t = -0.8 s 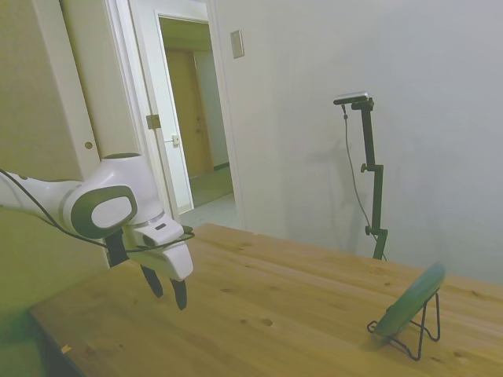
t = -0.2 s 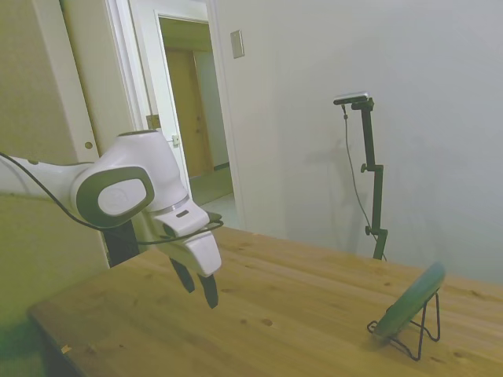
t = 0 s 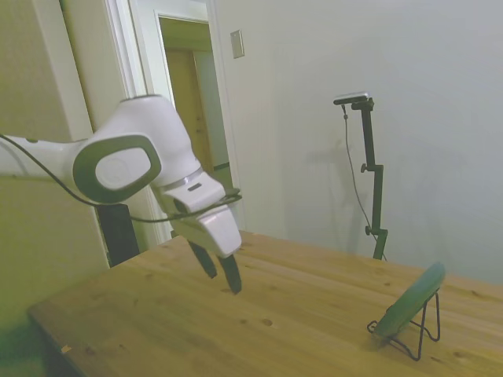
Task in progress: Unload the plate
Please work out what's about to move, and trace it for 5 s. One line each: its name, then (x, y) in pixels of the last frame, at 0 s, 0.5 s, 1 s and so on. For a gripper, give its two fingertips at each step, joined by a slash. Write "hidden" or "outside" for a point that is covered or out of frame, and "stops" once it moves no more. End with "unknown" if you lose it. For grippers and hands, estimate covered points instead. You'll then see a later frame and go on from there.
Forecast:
green plate: (409, 302) (409, 302) (409, 302) (409, 302) (409, 302) (410, 304) (410, 305) (411, 307) (414, 298) (378, 255) (315, 231)
gripper: (236, 291)/(213, 276) (313, 257)/(282, 243) (363, 253)/(328, 240) (422, 261)/(383, 254) (442, 282)/(402, 275) (452, 286)/(412, 280) (458, 287)/(424, 282) (448, 289)/(429, 286) (439, 287)/(438, 287) (414, 243)/(414, 243) (327, 222)/(327, 222)

